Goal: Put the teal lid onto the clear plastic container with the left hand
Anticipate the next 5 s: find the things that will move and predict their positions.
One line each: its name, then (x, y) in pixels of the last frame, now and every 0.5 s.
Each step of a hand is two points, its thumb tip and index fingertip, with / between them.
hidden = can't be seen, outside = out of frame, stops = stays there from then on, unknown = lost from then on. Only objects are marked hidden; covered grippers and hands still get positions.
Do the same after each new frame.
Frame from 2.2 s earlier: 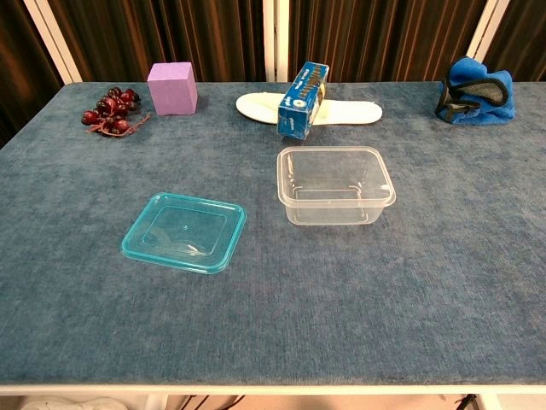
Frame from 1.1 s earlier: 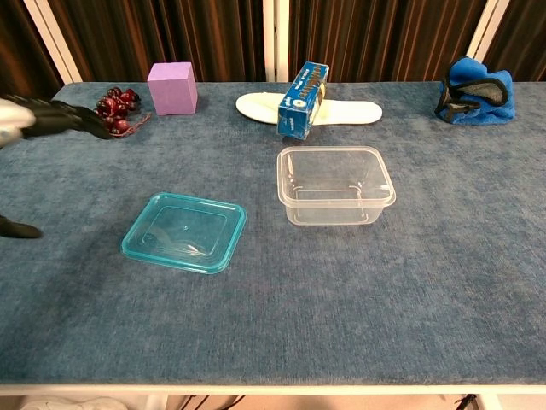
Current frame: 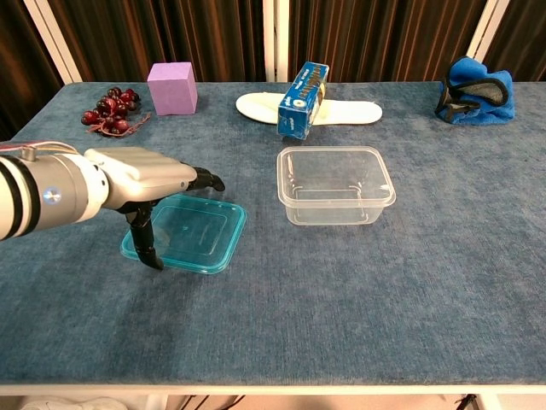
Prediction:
teal lid: (185, 231) (185, 229) (195, 200) (252, 183) (317, 242) (304, 254) (303, 200) (338, 160) (342, 157) (340, 161) (341, 163)
clear plastic container: (334, 186) (334, 186) (334, 186) (334, 186) (334, 184) (335, 179) stops
left robot hand: (162, 267)/(224, 190) (163, 267)/(219, 193) (172, 239)/(223, 164) (221, 226)/(285, 143) (276, 281)/(358, 200) (265, 288)/(344, 213) (272, 237)/(337, 161) (317, 197)/(363, 127) (329, 191)/(363, 128) (330, 194)/(360, 133) (331, 196)/(360, 136)

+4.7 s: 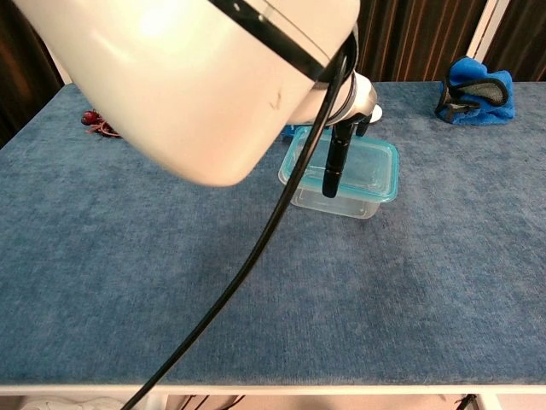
left robot hand: (329, 196)/(359, 136) (332, 195)/(361, 136) (331, 196)/(360, 138) (334, 196)/(364, 138) (326, 194)/(357, 136) (328, 196)/(359, 137) (328, 196)/(358, 137) (330, 191)/(359, 130) (319, 205)/(367, 143) (302, 213)/(351, 153) (297, 216)/(345, 155)

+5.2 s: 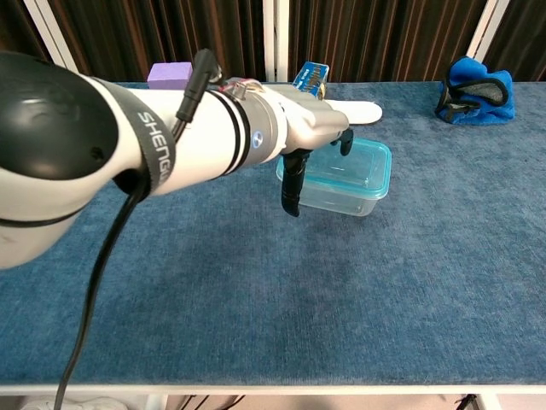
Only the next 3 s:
left robot hand: (296, 216)/(344, 155) (279, 223)/(335, 159) (260, 237)/(319, 173) (294, 237)/(358, 173) (319, 218)/(372, 156) (324, 213)/(369, 153) (323, 215)/(367, 155)

